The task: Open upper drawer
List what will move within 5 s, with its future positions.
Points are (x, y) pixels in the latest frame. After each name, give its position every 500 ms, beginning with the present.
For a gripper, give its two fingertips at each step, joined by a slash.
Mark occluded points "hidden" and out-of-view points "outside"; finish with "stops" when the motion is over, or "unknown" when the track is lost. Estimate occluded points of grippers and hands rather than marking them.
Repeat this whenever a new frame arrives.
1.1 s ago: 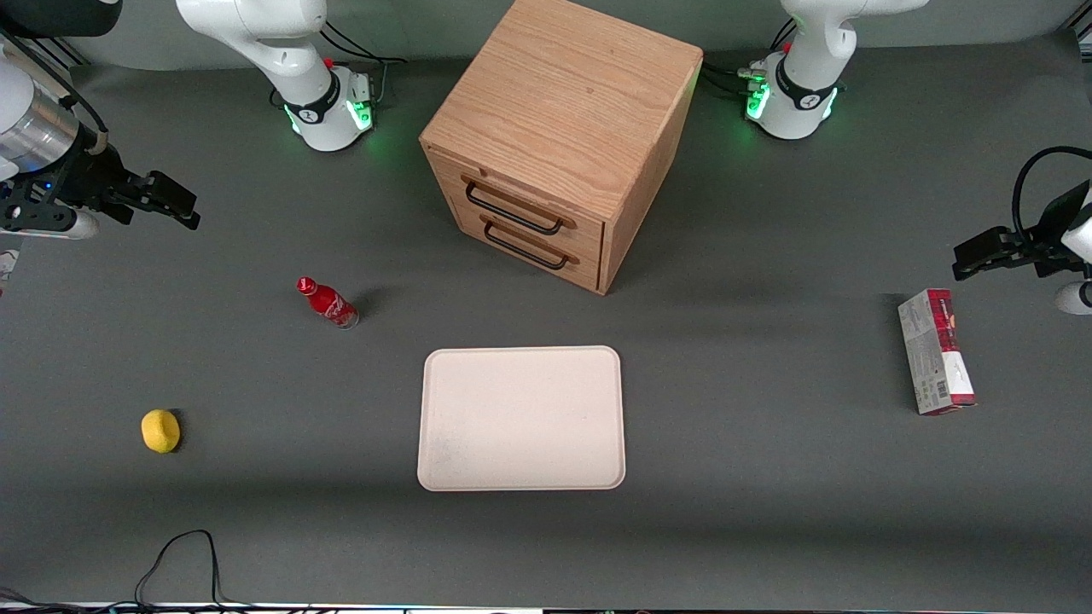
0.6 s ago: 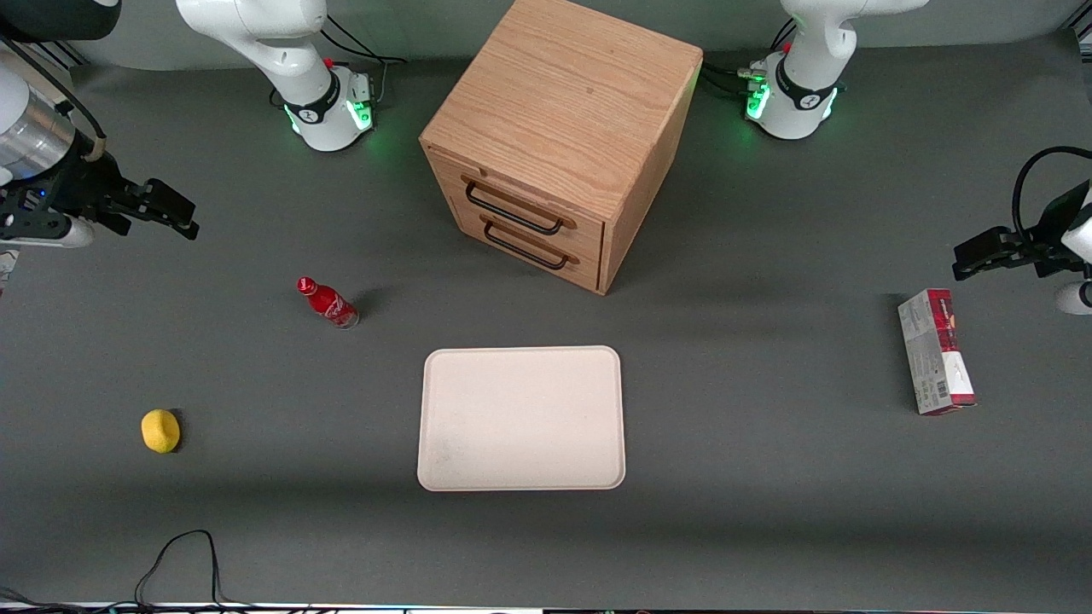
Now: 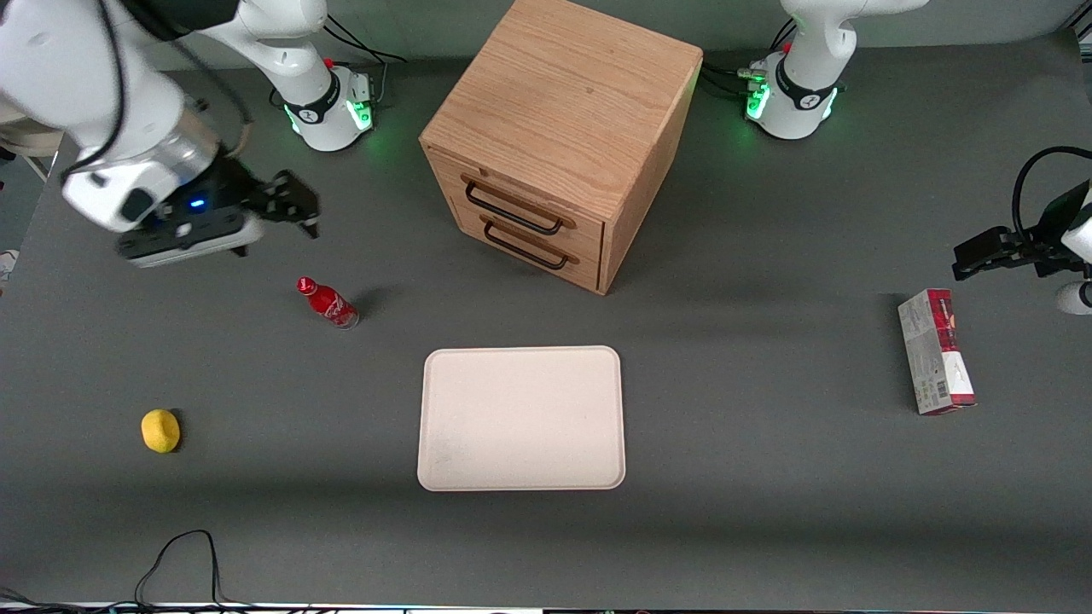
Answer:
upper wooden drawer with black handle: (551, 145) (551, 145) (551, 145) (551, 145) (551, 145) (546, 154) (539, 166) (522, 197) (503, 230) (487, 258) (484, 263)
gripper: (248, 250)/(314, 233) (405, 185)/(453, 137) (462, 202)/(494, 149) (468, 237)/(491, 187) (479, 247)/(500, 198) (487, 259)/(506, 211) (478, 282)/(498, 233) (464, 325)/(486, 277) (431, 361)/(459, 313) (400, 384)/(433, 337) (383, 399)/(419, 352)

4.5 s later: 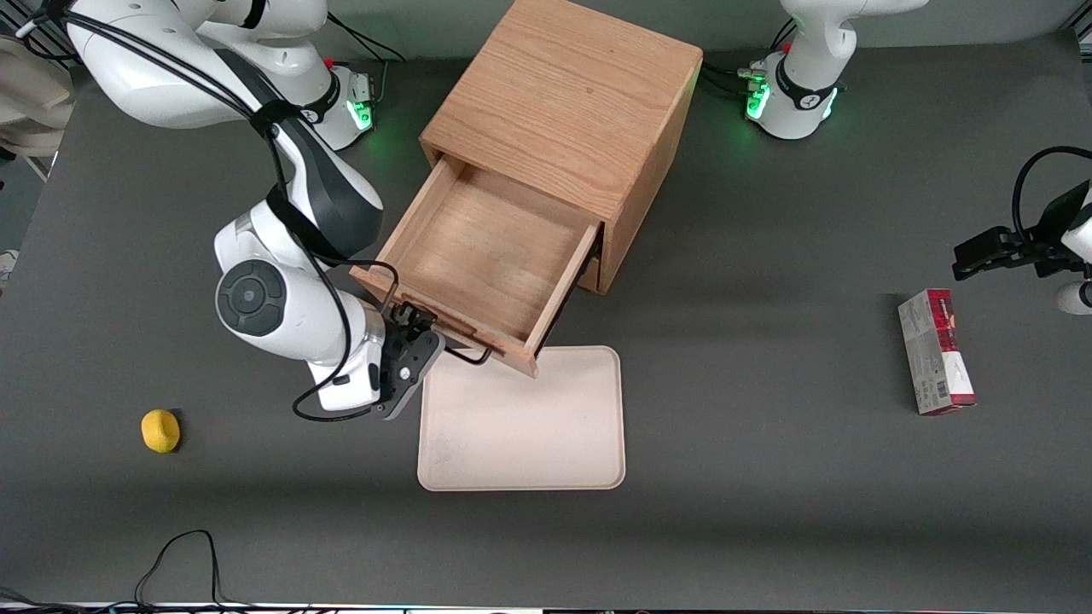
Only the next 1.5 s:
gripper: (399, 385)/(432, 339) (382, 400)/(418, 353) (300, 401)/(349, 357) (156, 296)/(219, 282)

